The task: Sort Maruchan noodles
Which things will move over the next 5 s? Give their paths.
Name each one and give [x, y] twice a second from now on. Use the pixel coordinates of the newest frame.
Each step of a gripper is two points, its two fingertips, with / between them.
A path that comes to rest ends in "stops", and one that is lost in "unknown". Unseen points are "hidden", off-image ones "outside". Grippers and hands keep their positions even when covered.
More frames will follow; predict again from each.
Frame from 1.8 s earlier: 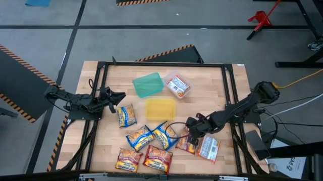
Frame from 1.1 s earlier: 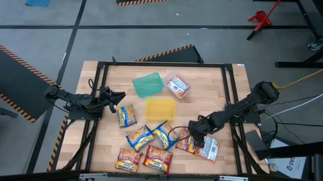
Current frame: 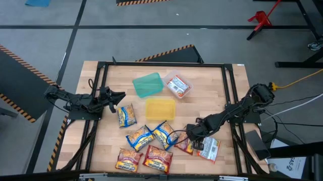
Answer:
red Maruchan noodle packet: [186, 142] [189, 136] [169, 117] [159, 106] [157, 100] [158, 104] [158, 107] stops
robot's left gripper: [125, 93]/[126, 95] [125, 93]/[126, 95] [125, 93]/[126, 94] [125, 92]/[125, 93] [125, 92]/[125, 93] [124, 90]/[124, 91] [123, 88]/[123, 89] [121, 89]/[121, 90] [112, 83]/[112, 85] [122, 91]/[121, 94] [126, 91]/[126, 96]
robot's right gripper: [195, 137]/[195, 136] [197, 133]/[197, 133] [186, 123]/[186, 123] [164, 100]/[164, 100] [166, 103]/[166, 103] [166, 110]/[167, 110] [165, 110]/[169, 107] [172, 110]/[175, 105] [192, 125]/[194, 119] [204, 148]/[211, 144] [207, 152]/[218, 149]

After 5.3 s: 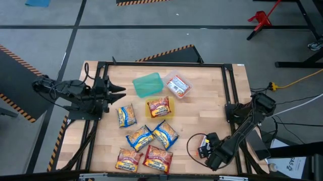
orange and white noodle packet: [207, 146] [200, 138] [192, 129] [189, 129] [190, 129] [190, 129] [191, 129] [190, 129] [189, 128] [190, 117] [185, 95]
robot's left gripper: [127, 89]/[127, 94] [131, 85]/[132, 90] [135, 87]/[137, 91] [135, 86]/[137, 90] [135, 86]/[137, 90] [135, 86]/[137, 90] [136, 87]/[137, 91] [136, 87]/[137, 91] [135, 85]/[136, 89] stops
robot's right gripper: [203, 149]/[214, 147] [193, 132]/[203, 128] [193, 126]/[203, 125] [190, 128]/[195, 127] [195, 126]/[196, 126] [198, 120]/[198, 120] [191, 126]/[200, 125] [192, 129]/[197, 129] [194, 128]/[194, 128] [196, 118]/[196, 118] [195, 85]/[195, 85]

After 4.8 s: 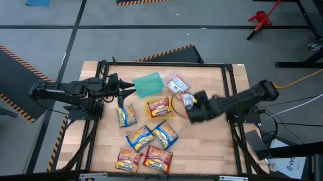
orange and white noodle packet: [190, 103] [179, 82] stops
robot's left gripper: [135, 85]/[136, 89] [135, 84]/[136, 88] [134, 82]/[136, 87] [134, 83]/[136, 88] [136, 89]/[136, 94] [135, 90]/[136, 94] [135, 88]/[136, 93] [131, 95]/[132, 99] [130, 101]/[131, 105] [125, 105]/[127, 109] [126, 110]/[128, 113]
robot's right gripper: [197, 99]/[197, 99] [184, 74]/[184, 74] [182, 78]/[182, 78] [178, 79]/[180, 75] [164, 101]/[165, 95] [165, 107]/[166, 102] [163, 113]/[164, 107] [160, 115]/[161, 110] [167, 118]/[168, 112] [169, 124]/[170, 118] [168, 124]/[169, 118]

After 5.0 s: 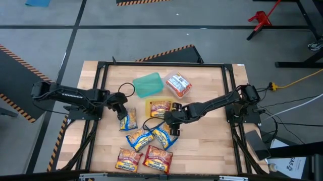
blue Maruchan noodle packet: [128, 119] [128, 120] [129, 121] [129, 121] [129, 121] [129, 121] [129, 121] [133, 120] [135, 119] [136, 121] [137, 122]
robot's left gripper: [126, 110]/[128, 113] [127, 110]/[129, 113] [129, 109]/[131, 112] [127, 112]/[129, 115] [129, 120]/[134, 124] [126, 118]/[132, 122] [119, 119]/[126, 121] [127, 121]/[133, 121] [130, 119]/[136, 119] [130, 120]/[135, 121] [131, 122]/[136, 123]
robot's right gripper: [168, 124]/[169, 118] [152, 122]/[153, 116] [148, 119]/[148, 112] [149, 122]/[149, 115] [151, 121]/[151, 115] [153, 122]/[153, 116] [154, 122]/[153, 116] [153, 121]/[154, 115] [147, 117]/[149, 112] [152, 121]/[154, 115] [148, 128]/[150, 124]

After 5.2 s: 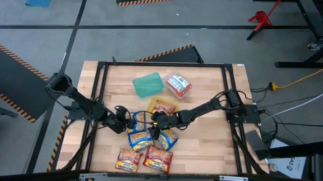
red Maruchan noodle packet: [164, 109] [165, 103] stops
blue Maruchan noodle packet: [137, 122] [137, 123] [138, 123] [140, 123] [143, 122] [143, 122] [144, 122] [144, 122] [140, 120] [140, 118] [142, 117]
yellow plastic container: [163, 109] [164, 102] stops
robot's left gripper: [131, 122]/[136, 124] [132, 122]/[137, 124] [132, 122]/[137, 124] [135, 121]/[140, 123] [137, 120]/[141, 122] [137, 119]/[138, 120] [138, 119]/[138, 119] [138, 122]/[138, 122] [136, 122]/[136, 122] [137, 120]/[137, 120] [139, 119]/[139, 119]
robot's right gripper: [147, 129]/[149, 124] [149, 121]/[152, 117] [153, 127]/[151, 121] [153, 124]/[150, 116] [153, 123]/[151, 114] [152, 123]/[151, 113] [152, 125]/[151, 114] [151, 125]/[151, 114] [153, 123]/[150, 113] [150, 119]/[145, 112] [149, 120]/[143, 113]

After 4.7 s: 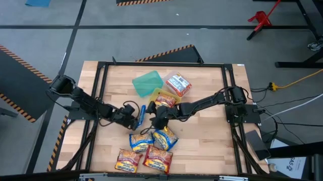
blue Maruchan noodle packet: [141, 117] [142, 117] [144, 117] [145, 118] [146, 108] [148, 80] [148, 78] [151, 78] stops
robot's left gripper: [138, 119]/[138, 119] [139, 119]/[139, 119] [140, 119]/[140, 119] [140, 118]/[140, 118] [138, 116]/[138, 116] [135, 105]/[135, 105] [135, 102]/[135, 102] stops
robot's right gripper: [149, 120]/[144, 112] [148, 119]/[143, 112] [146, 118]/[140, 112] [148, 114]/[146, 113] [150, 111]/[149, 108] [154, 78]/[154, 76] [152, 80]/[152, 77] [151, 82]/[151, 77] [153, 74]/[153, 69] [155, 69]/[155, 67] [154, 71]/[154, 70]

